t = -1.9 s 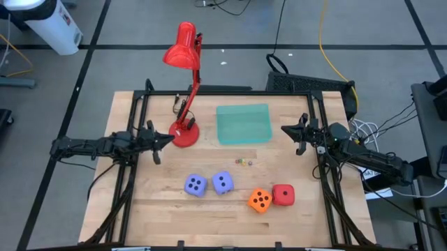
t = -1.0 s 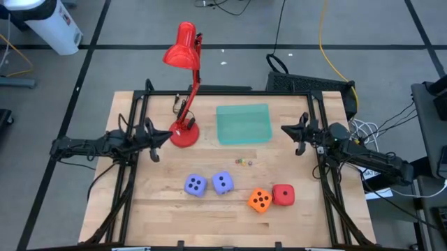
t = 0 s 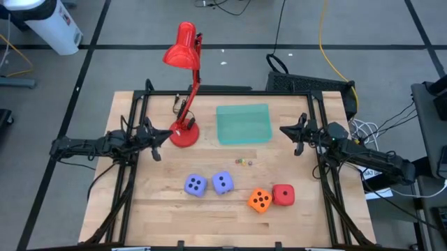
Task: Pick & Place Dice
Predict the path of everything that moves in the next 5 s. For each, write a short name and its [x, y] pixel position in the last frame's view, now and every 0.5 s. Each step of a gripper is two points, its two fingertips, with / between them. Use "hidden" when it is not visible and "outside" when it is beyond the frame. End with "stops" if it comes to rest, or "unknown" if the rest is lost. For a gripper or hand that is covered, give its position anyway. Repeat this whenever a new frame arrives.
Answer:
robot's right gripper: [279, 130]/[279, 130] [279, 130]/[279, 130] [279, 132]/[279, 132] [266, 144]/[266, 144] [273, 172]/[273, 172] [274, 194]/[273, 185] [279, 205]/[279, 186] [284, 200]/[286, 182] [285, 203]/[286, 185] [284, 203]/[284, 186] [279, 204]/[278, 187]

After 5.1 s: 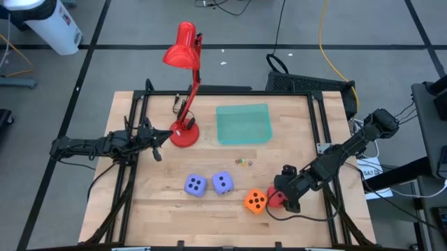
red die: [278, 197] [279, 197] hidden hidden hidden [277, 196] hidden [272, 190] [264, 164] [254, 132] [252, 122]
robot's right gripper: [279, 204]/[278, 186] [281, 204]/[281, 186] [280, 208]/[283, 189] [277, 207]/[280, 188] [280, 206]/[279, 186] [280, 203]/[277, 184] [277, 205]/[273, 186] [273, 202]/[271, 183] [262, 175]/[263, 155] [251, 134]/[257, 117] [246, 130]/[249, 113]

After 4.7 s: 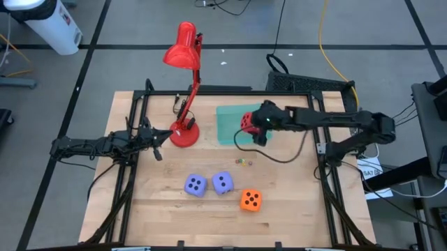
red die: [252, 123] [252, 121] [252, 120] [249, 123] [245, 127] [246, 126] [245, 125] [242, 125] [242, 126] [246, 126] [252, 128]
robot's left gripper: [173, 131]/[173, 132] [173, 131]/[173, 132] [173, 130]/[173, 132] [173, 130]/[173, 132] [181, 129]/[181, 129] [210, 123]/[210, 123] [238, 120]/[238, 120] [239, 121]/[239, 121] [237, 122]/[237, 122] [235, 126]/[235, 126] [231, 122]/[231, 122]
robot's right gripper: [248, 130]/[253, 113] [245, 128]/[248, 111] [248, 127]/[252, 111] [246, 131]/[249, 114] [243, 135]/[242, 118] [245, 133]/[245, 116] [241, 137]/[240, 120] [236, 133]/[235, 116] [233, 128]/[234, 111] [234, 126]/[236, 109] [241, 123]/[243, 105]

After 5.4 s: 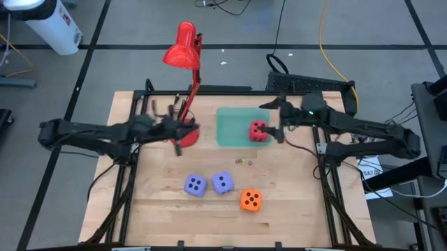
robot's left gripper: [197, 127]/[197, 127] [186, 137]/[186, 137] [186, 142]/[186, 142] stops
robot's right gripper: [258, 125]/[260, 106] [260, 136]/[262, 119] [263, 141]/[264, 124] [264, 136]/[264, 135] [265, 136]/[265, 136] [264, 137]/[264, 137] [264, 137]/[264, 137] [262, 138]/[262, 137] [251, 156]/[252, 148] [249, 190]/[248, 170] [245, 204]/[244, 180]

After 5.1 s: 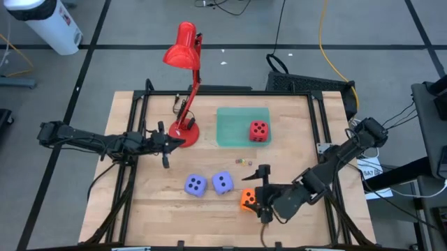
robot's right gripper: [244, 204]/[244, 181] [239, 209]/[239, 187] [244, 205]/[246, 184] [247, 206]/[250, 186] [246, 198]/[250, 179] [253, 203]/[248, 184] [255, 207]/[246, 188] [253, 207]/[243, 188] [255, 207]/[243, 190] stops

